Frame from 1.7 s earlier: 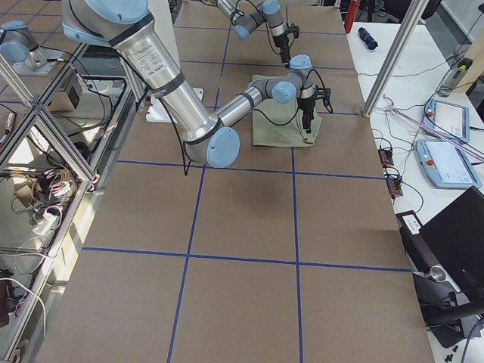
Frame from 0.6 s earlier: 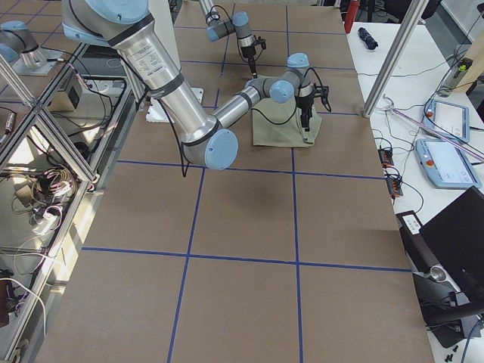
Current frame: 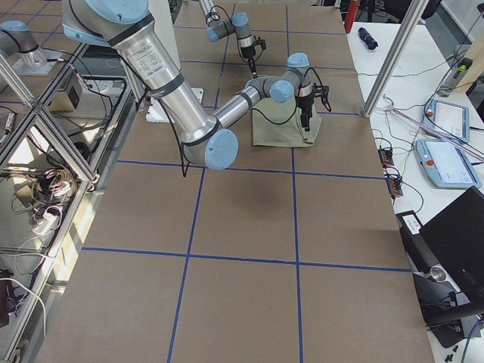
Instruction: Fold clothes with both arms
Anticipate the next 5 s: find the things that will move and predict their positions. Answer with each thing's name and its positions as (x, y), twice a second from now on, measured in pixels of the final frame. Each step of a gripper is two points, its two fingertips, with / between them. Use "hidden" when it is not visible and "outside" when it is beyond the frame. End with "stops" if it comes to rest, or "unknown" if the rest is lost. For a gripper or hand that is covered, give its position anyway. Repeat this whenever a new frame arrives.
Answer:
olive green shirt: (284, 112) (290, 106) (295, 100) (300, 94) stops
robot's left gripper: (255, 79)/(255, 79) (257, 75)/(257, 75) (283, 62)/(283, 62) (314, 60)/(314, 61) (326, 57)/(326, 60) (317, 52)/(315, 59) (315, 53)/(313, 60) (313, 55)/(311, 62) stops
robot's right gripper: (310, 118)/(307, 131) (310, 118)/(307, 131) (308, 118)/(306, 131) (307, 118)/(305, 131) (306, 112)/(304, 125) (301, 102)/(298, 114) (296, 108)/(293, 117) (289, 112)/(286, 121) (287, 113)/(284, 121) (285, 116)/(285, 119) (286, 115)/(286, 115)

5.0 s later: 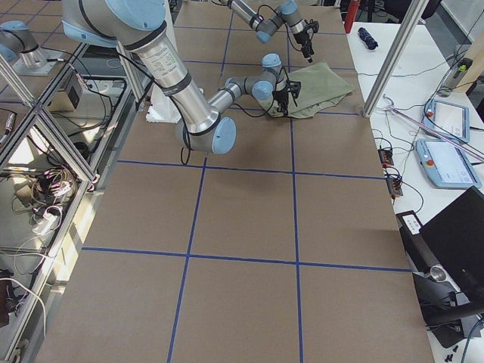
olive green shirt: (302, 92) (292, 96) (281, 100) (276, 102) stops
robot's right gripper: (286, 115)/(286, 115) (264, 111)/(264, 112) (240, 108)/(240, 108) (239, 106)/(238, 110) (249, 101)/(248, 112) (251, 106)/(252, 116) (251, 109)/(252, 118) (252, 108)/(253, 116) (252, 105)/(253, 113) stops

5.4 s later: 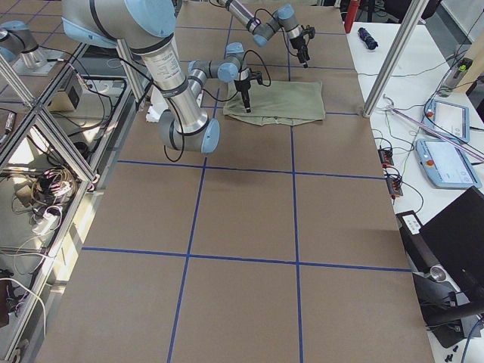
robot's right gripper: (248, 106)/(249, 112) (247, 110)/(248, 114) (247, 111)/(248, 113) (247, 109)/(248, 111) (248, 110)/(248, 110) (250, 112)/(250, 113) (245, 119)/(245, 120) (246, 114)/(246, 119) (250, 109)/(251, 119) (250, 115)/(252, 124) (256, 121)/(259, 129)

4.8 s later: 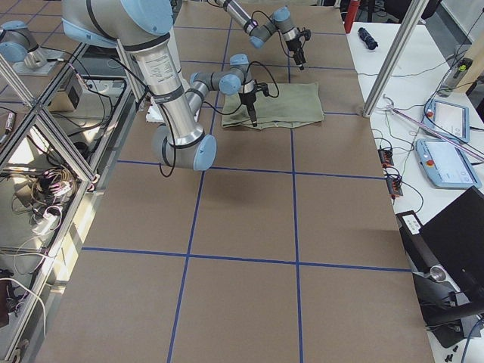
robot's right gripper: (253, 118)/(256, 127) (263, 130)/(266, 138) (271, 122)/(274, 132) (257, 113)/(259, 122) (254, 118)/(255, 122) (257, 119)/(258, 120) (258, 124)/(258, 125) (255, 121)/(257, 129) (262, 109)/(265, 120) (267, 114)/(270, 123) (269, 119)/(273, 127)

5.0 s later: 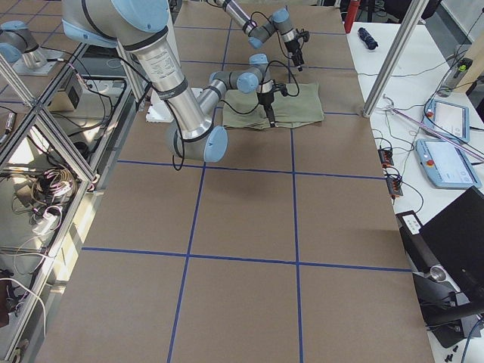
robot's left gripper: (302, 66)/(300, 72) (302, 66)/(300, 72) (302, 66)/(300, 72) (302, 66)/(300, 72) (301, 66)/(299, 73) (301, 67)/(299, 73) (301, 67)/(299, 73) (301, 67)/(299, 73) (298, 67)/(297, 71) (264, 65)/(264, 67) (236, 73)/(238, 73)
robot's right gripper: (269, 119)/(273, 127) (276, 132)/(280, 140) (283, 118)/(287, 127) (285, 112)/(288, 121) (280, 116)/(283, 125) (283, 120)/(286, 127) (287, 129)/(290, 137) (289, 131)/(293, 139) (283, 112)/(285, 124) (256, 104)/(252, 120) (241, 99)/(235, 115)

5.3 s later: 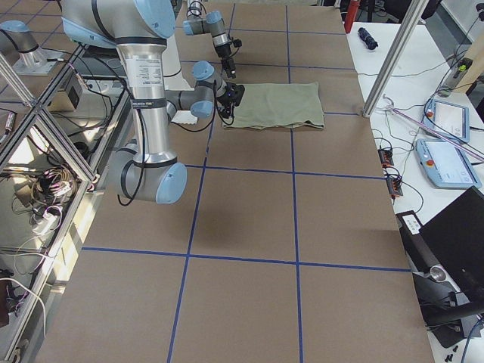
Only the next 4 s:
robot's left gripper: (230, 79)/(234, 80) (225, 86)/(230, 87) stops
robot's right gripper: (240, 100)/(233, 117) (240, 101)/(233, 118) (240, 102)/(233, 118) (238, 104)/(231, 119) (231, 106)/(222, 118) (231, 109)/(222, 120) (233, 110)/(225, 121) stops

